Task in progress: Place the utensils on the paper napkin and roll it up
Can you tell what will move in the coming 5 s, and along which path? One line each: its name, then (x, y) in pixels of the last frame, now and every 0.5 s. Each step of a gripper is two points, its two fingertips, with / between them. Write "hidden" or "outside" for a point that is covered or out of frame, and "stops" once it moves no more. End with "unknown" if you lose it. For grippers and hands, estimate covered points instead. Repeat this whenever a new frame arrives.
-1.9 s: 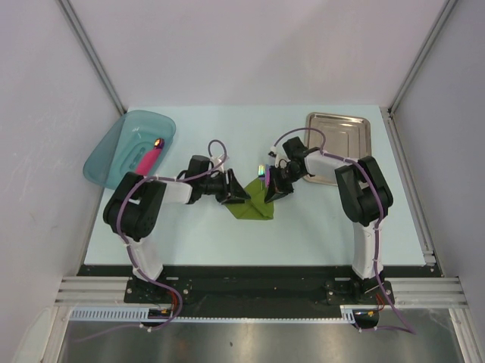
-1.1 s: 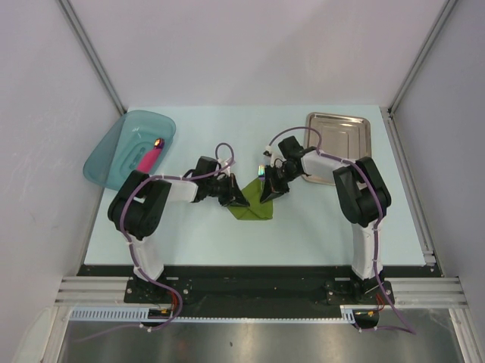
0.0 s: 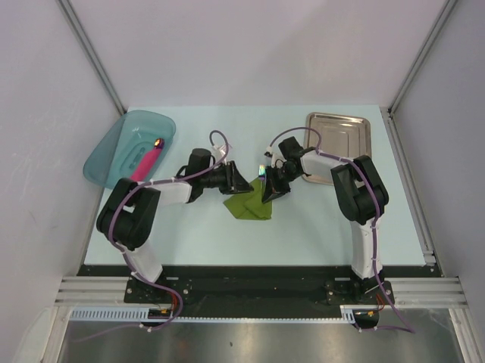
robot's left gripper: (250, 190)/(254, 189) (256, 203)/(257, 203) (254, 206)/(254, 206) (254, 205)/(255, 205) (260, 198)/(262, 198) (259, 206)/(259, 206) (259, 206)/(259, 206) (258, 205)/(258, 205) (260, 199)/(262, 199) (259, 211)/(259, 211) (258, 211)/(258, 211)
robot's right gripper: (263, 202)/(263, 202) (262, 202)/(262, 202) (259, 197)/(259, 197) (258, 199)/(258, 199) (258, 199)/(258, 199) (257, 195)/(258, 195) (259, 184)/(260, 184) (259, 195)/(259, 195) (259, 195)/(259, 195) (259, 194)/(260, 194) (256, 189)/(257, 188)

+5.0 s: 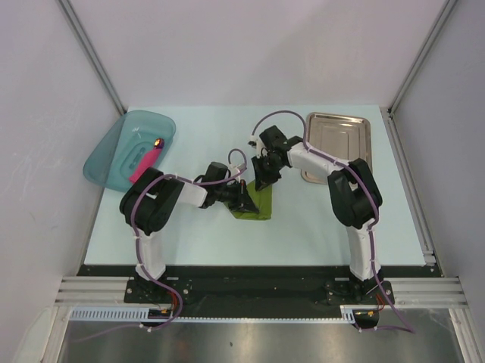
robot's left gripper: (258, 211)/(258, 211) (258, 211)/(258, 210) (224, 193)/(235, 190) (232, 204)/(241, 202) (247, 197)/(255, 194) (238, 206)/(243, 203) (244, 204)/(244, 204) (259, 206)/(259, 205) stops
robot's right gripper: (257, 190)/(258, 189) (259, 198)/(259, 198) (259, 198)/(259, 198) (259, 198)/(259, 198) (259, 198)/(259, 198) (259, 198)/(259, 198) (259, 198)/(259, 198) (259, 198)/(259, 198) (258, 195)/(260, 195) (267, 193)/(268, 193) (266, 194)/(267, 195)

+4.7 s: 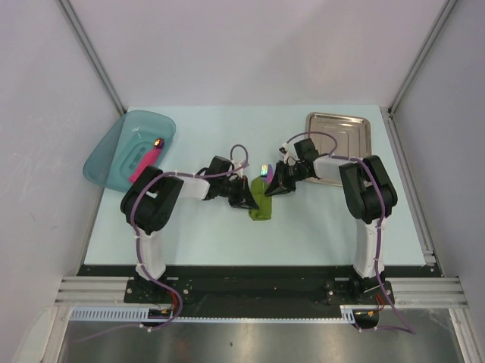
robot's left gripper: (258, 208)/(258, 208) (258, 208)/(258, 208) (263, 205)/(263, 205) (273, 207)/(273, 207) (276, 209)/(276, 209) (275, 210)/(276, 210) (272, 212)/(273, 211) (265, 204)/(268, 203) (264, 210)/(266, 209) (263, 217)/(263, 217) (263, 217)/(263, 217)
robot's right gripper: (266, 194)/(267, 194) (265, 195)/(266, 195) (264, 196)/(264, 196) (264, 196)/(264, 196) (266, 195)/(266, 195) (273, 184)/(280, 187) (268, 193)/(271, 193) (269, 195)/(269, 195) (269, 195)/(269, 195) (265, 193)/(271, 195) (264, 194)/(272, 196)

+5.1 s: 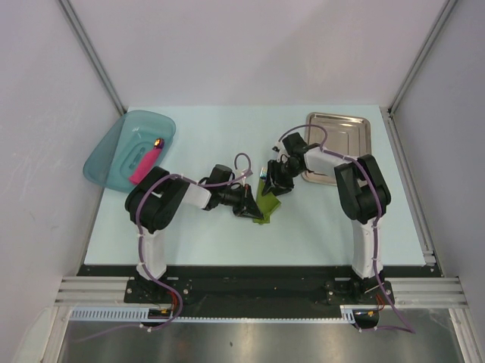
green paper napkin: (265, 202) (265, 201) (265, 193) (266, 177) (257, 170) (249, 177) (246, 185) (245, 187) stops
iridescent fork: (261, 193) (261, 192) (261, 185) (261, 165) (246, 156) (236, 164) (234, 172) (232, 176) stops
iridescent purple knife: hidden (265, 192) (265, 184) (264, 164) (251, 153) (241, 160) (238, 169) (237, 172) stops
robot's left gripper: (263, 217)/(263, 217) (263, 216)/(263, 216) (236, 173)/(247, 173) (200, 141)/(216, 147) (216, 151)/(224, 164) (234, 161)/(238, 180) (241, 164)/(241, 178) (243, 170)/(243, 173) (242, 172)/(242, 172) (239, 168)/(239, 168) (238, 166)/(238, 166)
robot's right gripper: (263, 195)/(271, 197) (267, 197)/(267, 197) (265, 186)/(265, 186) (263, 167)/(263, 167) (251, 157)/(251, 157) (242, 172)/(242, 172) (239, 179)/(239, 179) (238, 179)/(238, 179) (239, 184)/(241, 179) (254, 193)/(258, 178) (260, 198)/(260, 198)

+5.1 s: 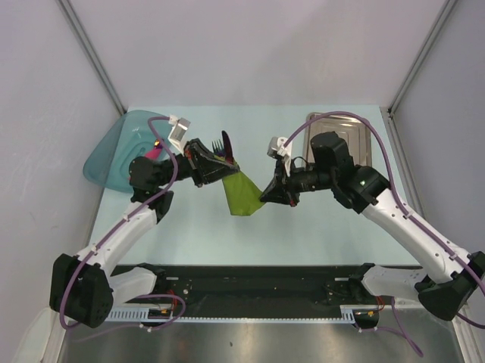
green paper napkin: (242, 188) (239, 186) (239, 179) (242, 163) (236, 157) (232, 157) (231, 157) (230, 160) (230, 158) (232, 149) (228, 148)
iridescent fork: (229, 175) (230, 175) (229, 167) (226, 150) (223, 145) (223, 144) (223, 144) (224, 147) (226, 146) (228, 138) (223, 136)
iridescent purple knife: (234, 171) (235, 171) (234, 163) (229, 146) (226, 141) (227, 140) (227, 139) (229, 143) (230, 141) (234, 134) (229, 132)
robot's left gripper: (238, 167)/(238, 167) (241, 167)/(241, 167) (245, 163)/(245, 163) (232, 137)/(232, 137) (229, 134)/(229, 134) (231, 133)/(231, 133) (232, 133)/(232, 133) (235, 135)/(235, 135) (222, 133)/(229, 137) (227, 147)/(233, 150) (232, 149)/(234, 149)
robot's right gripper: (260, 198)/(260, 198) (251, 185)/(251, 185) (245, 184)/(249, 173) (272, 143)/(280, 138) (238, 163)/(248, 153) (228, 171)/(236, 161) (228, 171)/(235, 161) (227, 175)/(227, 174) (230, 171)/(230, 171) (229, 166)/(229, 166) (224, 163)/(225, 163)

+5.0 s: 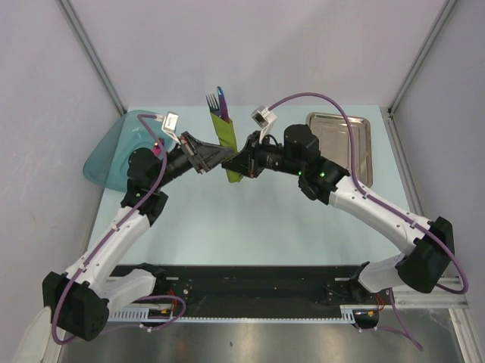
green paper napkin: (228, 147) (228, 149) (228, 149) (225, 147) (212, 140) (167, 126) (141, 141) (142, 163) (145, 166) stops
iridescent fork: (223, 136) (224, 137) (224, 138) (221, 136) (210, 129) (166, 118) (142, 136) (145, 159) hidden hidden hidden
iridescent purple knife: (229, 132) (229, 133) (229, 133) (227, 132) (216, 126) (170, 114) (145, 133) (149, 156) (148, 161) stops
robot's left gripper: (232, 149)/(234, 149) (231, 149)/(231, 149) (232, 151)/(232, 151) (232, 150)/(233, 151) (221, 145)/(221, 145) (168, 124)/(168, 124) (134, 140)/(134, 140) (145, 167)/(145, 167) (148, 172)/(149, 172) (145, 167)/(150, 168) (135, 153)/(142, 155)
robot's right gripper: (224, 164)/(224, 163) (225, 166)/(231, 160) (226, 169)/(226, 169) (227, 166)/(227, 166) (223, 170)/(235, 158) (236, 162)/(251, 151) (236, 166)/(250, 156) (235, 169)/(248, 161) stops

